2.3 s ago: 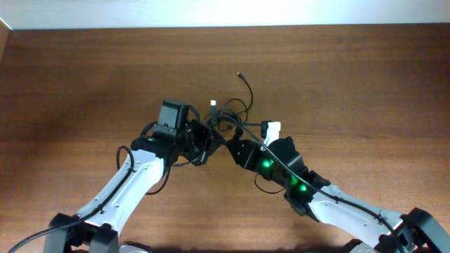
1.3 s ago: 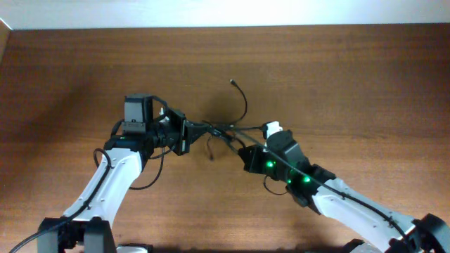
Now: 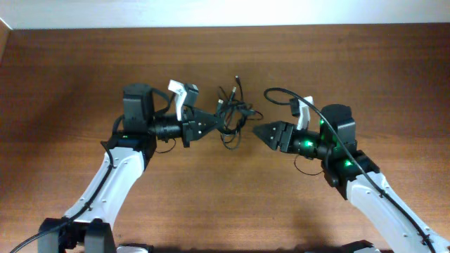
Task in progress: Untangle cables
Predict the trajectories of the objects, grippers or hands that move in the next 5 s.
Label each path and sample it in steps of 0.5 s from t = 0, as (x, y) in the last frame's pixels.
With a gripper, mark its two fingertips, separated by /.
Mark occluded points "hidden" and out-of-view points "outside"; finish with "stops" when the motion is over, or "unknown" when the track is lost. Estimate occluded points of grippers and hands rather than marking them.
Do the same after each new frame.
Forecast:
tangled black cable bundle: (234, 116) (242, 125) (240, 132) (231, 129) (219, 124) (211, 123) (211, 125) (213, 125) (214, 125) (214, 125) (225, 121)
robot's left gripper: (222, 121)/(222, 121) (237, 132)/(237, 132) (247, 141)/(247, 141) (210, 120)/(210, 120) (204, 122)/(210, 120) (182, 129)/(201, 109) (200, 140)/(215, 117) (176, 108)/(206, 116) (195, 130)/(211, 142) (206, 137)/(208, 138) (221, 124)/(221, 124)
robot's right gripper: (253, 129)/(262, 131) (247, 121)/(253, 124) (242, 119)/(243, 119) (266, 134)/(266, 134) (273, 133)/(274, 134) (273, 136)/(277, 139) (274, 140)/(277, 143) (277, 146)/(282, 149) (278, 148)/(284, 152) (278, 150)/(285, 154) (264, 148)/(270, 154)

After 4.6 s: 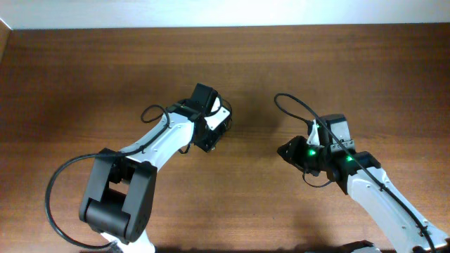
tangled black cable bundle: (214, 125) (227, 119) (238, 117) (240, 118) (217, 106) (195, 95) (225, 117) (225, 127) (224, 128) (220, 129) (218, 125)
robot's left gripper: (207, 137)/(207, 137) (223, 121)/(223, 121) (228, 125)/(228, 125) (229, 126)/(229, 126) (196, 107)/(196, 107) (197, 95)/(197, 95) (217, 126)/(220, 128) (210, 115)/(230, 125) (170, 124)/(200, 114) (141, 123)/(165, 101) (141, 124)/(165, 102)
robot's right gripper: (279, 150)/(285, 155) (256, 142)/(262, 148) (239, 125)/(243, 132) (232, 123)/(233, 124) (243, 131)/(243, 131) (261, 128)/(265, 132) (252, 137)/(257, 143) (255, 133)/(262, 140) (261, 101)/(273, 108) (221, 107)/(229, 118) (221, 105)/(222, 110)

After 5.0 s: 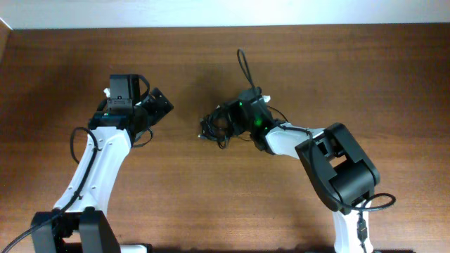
tangled black cable bundle: (218, 125) (219, 116) (219, 108) (219, 104) (222, 116) (229, 137) (234, 153) (234, 153) (232, 150) (226, 136) (235, 133)
robot's left gripper: (141, 124)/(165, 102) (151, 120)/(178, 104) (178, 108)/(207, 102) (197, 113)/(221, 105) (148, 121)/(170, 104) (144, 124)/(163, 105) (164, 123)/(184, 107) (164, 124)/(187, 110) (137, 133)/(159, 114) (136, 136)/(157, 116) (136, 138)/(157, 118)
robot's right gripper: (221, 105)/(222, 110) (209, 91)/(209, 91) (204, 95)/(204, 96) (206, 82)/(206, 82) (233, 125)/(233, 125) (209, 160)/(221, 163) (252, 148)/(268, 156) (246, 164)/(267, 176) (221, 177)/(230, 180) (217, 134)/(217, 134) (223, 141)/(225, 142)

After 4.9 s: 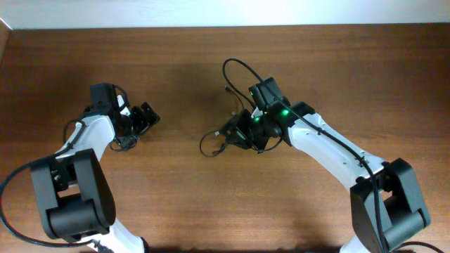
tangled black cable bundle: (236, 132) (235, 134) (234, 136) (233, 136) (233, 136) (233, 131) (230, 127) (245, 136) (236, 133) (231, 130) (231, 129)
robot's left gripper: (136, 137)/(157, 118) (138, 140)/(159, 120) (174, 114)/(198, 116) (220, 112)/(244, 137) (216, 131)/(237, 157) (230, 136)/(230, 136) (227, 131)/(227, 131) (251, 139)/(251, 139) (230, 135)/(246, 136) (191, 120)/(220, 112) (166, 104)/(194, 91)
robot's right gripper: (226, 139)/(227, 140) (215, 136)/(227, 145) (283, 140)/(297, 153) (303, 142)/(317, 156) (306, 144)/(321, 157) (298, 147)/(312, 160) (254, 139)/(265, 157) (278, 145)/(289, 163) (258, 142)/(268, 160) (241, 132)/(251, 148) (241, 135)/(250, 148)

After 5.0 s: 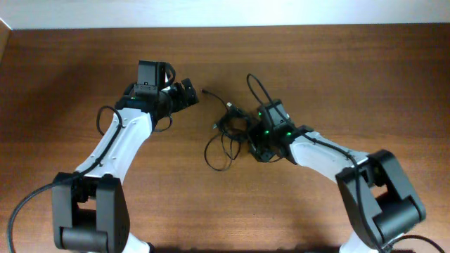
tangled black cable bundle: (231, 129) (233, 133) (241, 138) (240, 141) (240, 142) (237, 140) (215, 119) (155, 100) (177, 109) (198, 119) (207, 122)
robot's left gripper: (166, 104)/(194, 91) (168, 105)/(197, 94) (204, 99)/(225, 108) (216, 105)/(233, 121) (228, 112)/(237, 124) (230, 112)/(237, 120) (192, 85)/(192, 85) (171, 81)/(171, 81) (190, 86)/(190, 86) (199, 103)/(203, 103) (163, 82)/(188, 78)
robot's right gripper: (240, 135)/(248, 148) (243, 142)/(243, 142) (253, 133)/(253, 133) (247, 138)/(247, 138) (245, 139)/(245, 139) (241, 143)/(241, 143) (242, 147)/(242, 147) (243, 144)/(247, 142) (228, 122)/(244, 119) (228, 125)/(245, 122) (235, 132)/(254, 131)

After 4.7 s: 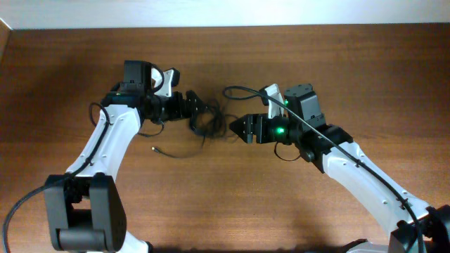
tangled black cable bundle: (207, 122) (207, 123) (207, 123) (207, 123) (203, 121) (213, 114) (224, 112) (236, 116) (248, 122) (251, 118) (260, 117)
robot's left gripper: (180, 111)/(204, 105) (170, 61)/(198, 73) (202, 73)/(222, 95) (199, 88)/(212, 102) (203, 104)/(203, 104) (207, 99)/(207, 99) (211, 76)/(211, 76) (238, 94)/(238, 94) (245, 93)/(245, 93) (243, 85)/(243, 85) (241, 87)/(241, 87)
robot's right gripper: (231, 126)/(249, 124) (238, 133)/(258, 132) (252, 143)/(273, 146) (254, 144)/(275, 146) (254, 144)/(274, 146) (244, 143)/(261, 145) (236, 129)/(250, 129) (239, 119)/(246, 118) (256, 137)/(256, 137) (258, 133)/(260, 133) (269, 132)/(270, 132)

